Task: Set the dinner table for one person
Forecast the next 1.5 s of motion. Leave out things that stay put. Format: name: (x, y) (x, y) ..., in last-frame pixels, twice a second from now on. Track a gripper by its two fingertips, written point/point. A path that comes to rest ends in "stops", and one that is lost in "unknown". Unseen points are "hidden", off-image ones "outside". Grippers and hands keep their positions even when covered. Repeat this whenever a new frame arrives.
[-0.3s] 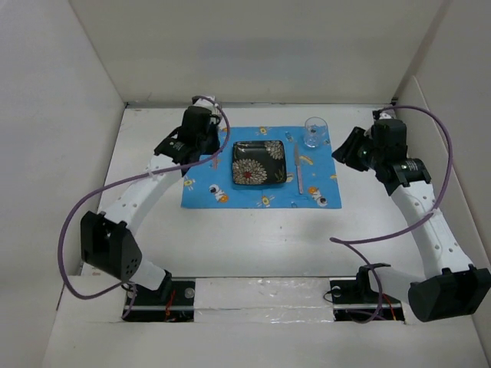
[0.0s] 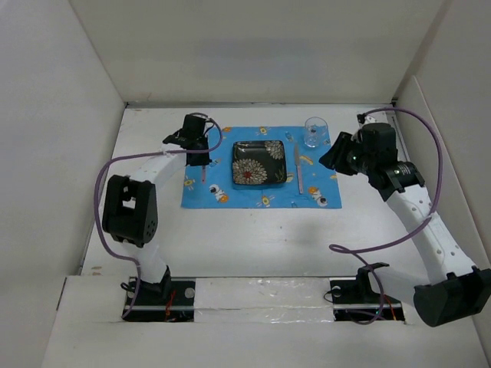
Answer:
pink-handled fork: (204, 162) (214, 167) stops
robot's left gripper: (203, 163)/(207, 163) (213, 170)/(217, 170) (216, 173)/(220, 173) (209, 170)/(222, 170)
robot's right gripper: (320, 159)/(328, 162) (314, 165)/(321, 167) (310, 167)/(318, 169) (310, 160)/(316, 161)

